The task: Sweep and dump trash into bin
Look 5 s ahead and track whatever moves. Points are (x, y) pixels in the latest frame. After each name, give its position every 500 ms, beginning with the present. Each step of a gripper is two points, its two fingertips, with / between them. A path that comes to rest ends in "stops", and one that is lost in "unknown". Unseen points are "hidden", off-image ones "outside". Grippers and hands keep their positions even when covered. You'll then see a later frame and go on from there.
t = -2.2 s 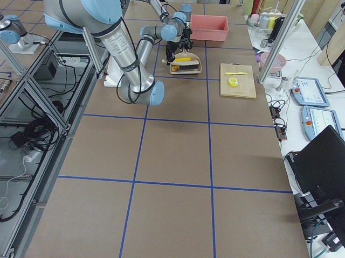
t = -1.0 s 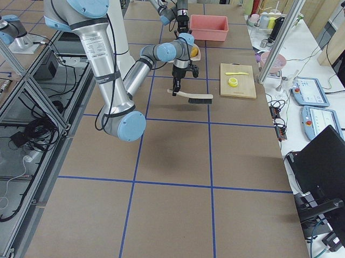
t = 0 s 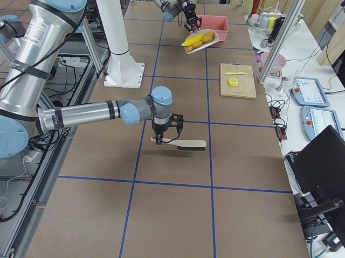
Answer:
beige hand brush with black bristles: (181, 144) (176, 156) (172, 164) (172, 165) stops
beige dustpan: (201, 41) (207, 35) (213, 30) (216, 26) (217, 22) (213, 19) (208, 16) (205, 15) (203, 17) (203, 18) (208, 13)
yellow toy corn cob: (192, 40) (199, 34) (205, 29) (210, 26) (212, 24) hidden hidden hidden hidden (218, 30) (217, 31)
orange-brown toy potato: (208, 37) (213, 32) (217, 26) (221, 22) (223, 20) hidden hidden hidden hidden hidden (195, 29)
tan toy ginger root: (194, 46) (202, 39) (209, 33) (214, 29) (217, 27) hidden hidden hidden hidden (210, 31) (209, 32)
robot's left gripper: (198, 36)/(194, 38) (200, 33)/(196, 34) (203, 28)/(200, 30) (206, 25)/(204, 27) (206, 25)/(204, 26) (204, 18)/(203, 19) (196, 14)/(197, 13) (192, 17)/(194, 15) (191, 17)/(194, 14) (192, 15)/(195, 12) (194, 14)/(196, 10)
robot's right gripper: (160, 140)/(159, 144) (152, 156)/(152, 160) (151, 160)/(151, 165) (151, 162)/(150, 166) (151, 162)/(150, 167) (151, 161)/(150, 168) (154, 153)/(152, 168) (165, 160)/(166, 177) (174, 164)/(175, 183) (173, 170)/(172, 190) (172, 171)/(171, 192)

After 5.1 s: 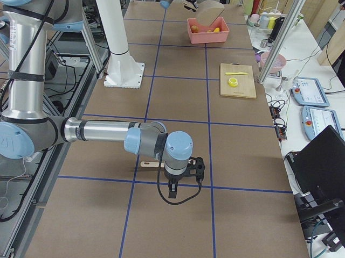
beige dustpan: (209, 12) (207, 13) (205, 13) (204, 14) (197, 30) (190, 47) (186, 55) (187, 58) (188, 60) stops
robot's left gripper: (194, 14)/(196, 11) (196, 12)/(195, 11) (197, 12)/(194, 13) (195, 15)/(192, 17) (198, 24)/(195, 26) (189, 42)/(185, 43) (184, 50)/(180, 50) (190, 52)/(186, 52) (190, 53)/(186, 53) (190, 55)/(186, 54) (190, 57)/(186, 56)
robot's right gripper: (173, 173)/(172, 193) (175, 179)/(176, 200) (174, 181)/(174, 202) (175, 181)/(175, 202) (175, 182)/(175, 202) (174, 183)/(174, 204) (173, 184)/(173, 204) (173, 184)/(172, 205) stops

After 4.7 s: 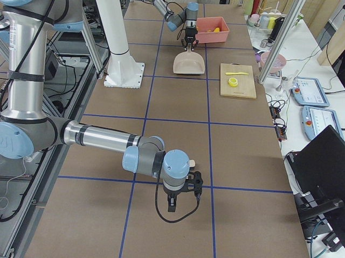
robot's left gripper: (190, 55)/(186, 55) (190, 57)/(186, 57) (190, 57)/(186, 57) (190, 57)/(186, 57) (189, 57)/(185, 57) (189, 57)/(185, 57) (190, 57)/(186, 57) (194, 53)/(183, 53) (201, 39)/(190, 41) (211, 24)/(200, 29) (213, 18)/(203, 23)

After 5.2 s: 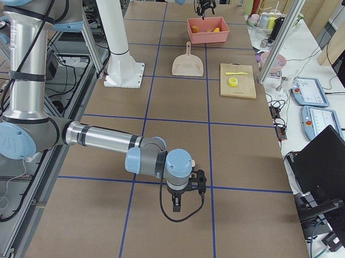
robot's left gripper: (212, 17)/(203, 22) (210, 10)/(202, 14) (202, 5)/(196, 8) (195, 2)/(190, 6) (192, 1)/(190, 5) outside/(189, 3) stops
robot's right gripper: (175, 185)/(176, 206) (176, 185)/(176, 206) (176, 185)/(176, 206) (181, 183)/(181, 203) (184, 176)/(183, 196) (185, 172)/(183, 192) stops

